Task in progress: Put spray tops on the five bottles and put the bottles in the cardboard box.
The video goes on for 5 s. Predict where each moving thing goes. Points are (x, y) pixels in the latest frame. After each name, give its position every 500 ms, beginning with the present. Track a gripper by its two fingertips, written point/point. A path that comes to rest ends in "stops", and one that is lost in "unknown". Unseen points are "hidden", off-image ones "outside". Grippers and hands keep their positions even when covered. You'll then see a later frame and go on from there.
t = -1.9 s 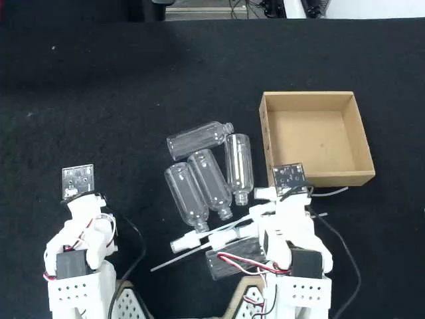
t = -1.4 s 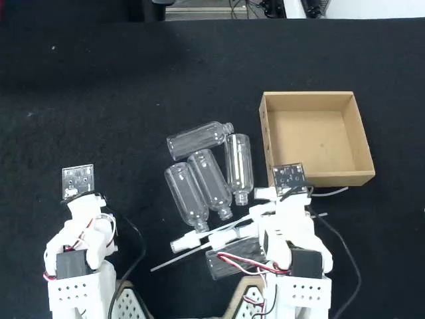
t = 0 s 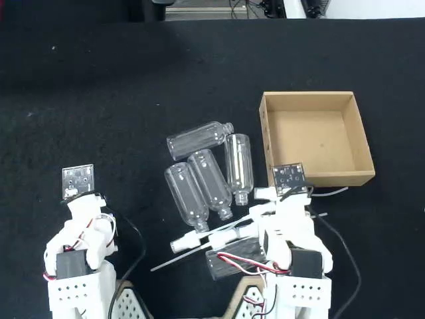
right gripper: (282, 225)/(287, 225) (282, 225)/(287, 225) (282, 225)/(287, 225) (292, 223)/(297, 223) (287, 225)/(294, 221) (258, 244)/(262, 229) (245, 260)/(244, 233) (241, 265)/(240, 233) (238, 263)/(238, 230) (238, 266)/(236, 234) (242, 271)/(234, 241)

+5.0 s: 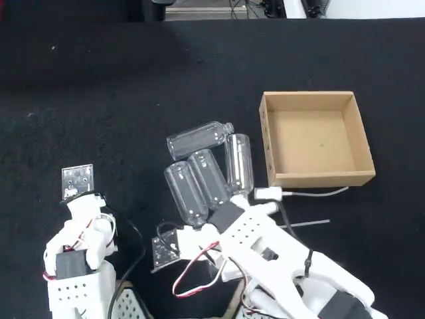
clear plastic bottle: (242, 255) (241, 254) (235, 240) (221, 210) (197, 186) (148, 182) (148, 173) (150, 173) stops
left gripper: (98, 231)/(104, 231) (98, 231)/(104, 231) (95, 231)/(101, 231) (86, 230)/(93, 229) (68, 231)/(76, 224) (23, 239)/(32, 208) (23, 239)/(34, 205) stops
right gripper: (242, 271)/(234, 241) (241, 269)/(234, 240) (232, 254)/(232, 229) (212, 220)/(227, 202) (184, 191)/(211, 180) (134, 184)/(161, 175) (135, 174)/(164, 165) (150, 167)/(175, 148) (154, 177)/(156, 152) (159, 183)/(144, 156) (165, 180)/(142, 161)

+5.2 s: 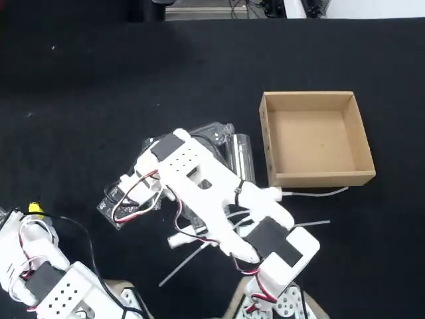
clear plastic bottle: (154, 173) (161, 171) hidden hidden (287, 138) (388, 194) hidden (389, 233) (382, 237) (377, 240) (378, 236)
clear plastic bottle: (199, 140) (202, 138) (211, 136) stops
clear plastic bottle: (210, 180) (212, 181) (218, 181) stops
left gripper: (23, 239)/(34, 205) (23, 239)/(34, 205) (23, 239)/(34, 205) (23, 239)/(34, 205) (24, 239)/(35, 205) (28, 238)/(41, 204) (28, 238)/(41, 204) (28, 238)/(41, 204) (47, 222)/(70, 196) (71, 211)/(100, 193) (109, 218)/(131, 217)
right gripper: (168, 179)/(141, 163) (177, 181)/(150, 163) (173, 181)/(163, 156) (169, 142)/(189, 124) (274, 134)/(303, 131) (376, 194)/(404, 204) (375, 224)/(402, 233) (377, 229)/(405, 237) (371, 229)/(400, 237) (367, 229)/(396, 236) (367, 227)/(396, 234)

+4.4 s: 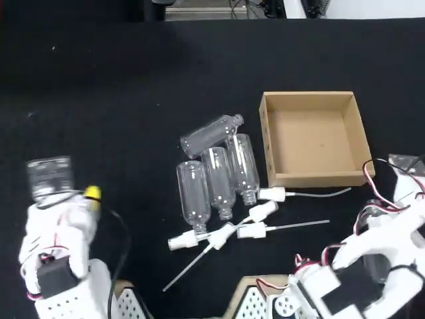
clear plastic bottle: (377, 241) (378, 237) (379, 232) (380, 229) (380, 229) (380, 229) (373, 229) (334, 191) (222, 175) (178, 172) (178, 175)
white spray top: (197, 237) (197, 237) (197, 237) (197, 236) (196, 235) (194, 234) (169, 207) (90, 163) (62, 169) (58, 187) (63, 198)
white spray top: (267, 229) (267, 229) (267, 229) (267, 229) (267, 232) (268, 241) (268, 253) stops
left gripper: (63, 209)/(94, 189) (102, 216)/(125, 212) (140, 224)/(157, 235) (173, 230)/(184, 255) (176, 234)/(187, 254) (173, 238)/(177, 248) (136, 211)/(141, 221) (70, 189)/(79, 197) (47, 195)/(59, 201) (46, 204)/(62, 210) (48, 208)/(68, 216)
right gripper: (367, 229)/(396, 237) (367, 228)/(396, 234) (368, 226)/(396, 232) (368, 225)/(396, 230) (368, 225)/(396, 230) (368, 225)/(396, 230) (361, 225)/(390, 229) (320, 186)/(350, 188) (211, 183)/(238, 171) (168, 185)/(193, 166) (168, 188)/(193, 169)

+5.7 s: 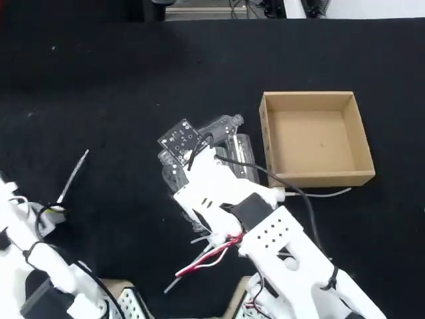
white spray top: (60, 200) (44, 196) (39, 195) (42, 197) (44, 198) (44, 198) (44, 198) (41, 205) (37, 213) hidden hidden
left gripper: (39, 207)/(62, 214) (13, 201)/(32, 211) (3, 198)/(18, 210) (2, 197)/(16, 211) (1, 197)/(13, 212) (11, 193)/(20, 213) (21, 190)/(27, 213) (19, 195)/(21, 214) (18, 200)/(16, 214) (18, 213)/(9, 224) (35, 166)/(34, 171)

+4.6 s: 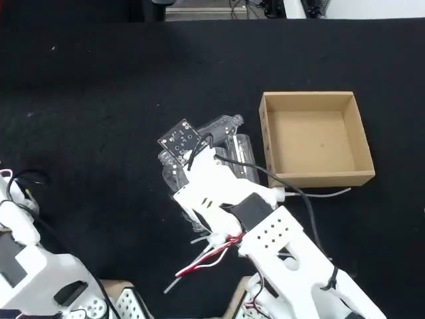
clear plastic bottle: (179, 177) (183, 178) (186, 179) (188, 179) (189, 175) stops
white spray top: hidden hidden (73, 113) (131, 72) (156, 64) (150, 67) (167, 79) (173, 94) (172, 125) (172, 145) (172, 145)
left gripper: (19, 216)/(8, 226) (39, 153)/(41, 158) (60, 91)/(73, 89) (118, 43)/(147, 39) (144, 39)/(176, 35) (136, 43)/(170, 37) (155, 57)/(188, 54) (165, 73)/(193, 72) (161, 96)/(200, 100) (133, 101)/(180, 104) (125, 102)/(171, 103)
right gripper: (169, 189)/(194, 170) (169, 188)/(195, 167) (169, 187)/(197, 165) (169, 184)/(198, 160) (167, 178)/(199, 157) (166, 176)/(199, 156) stops

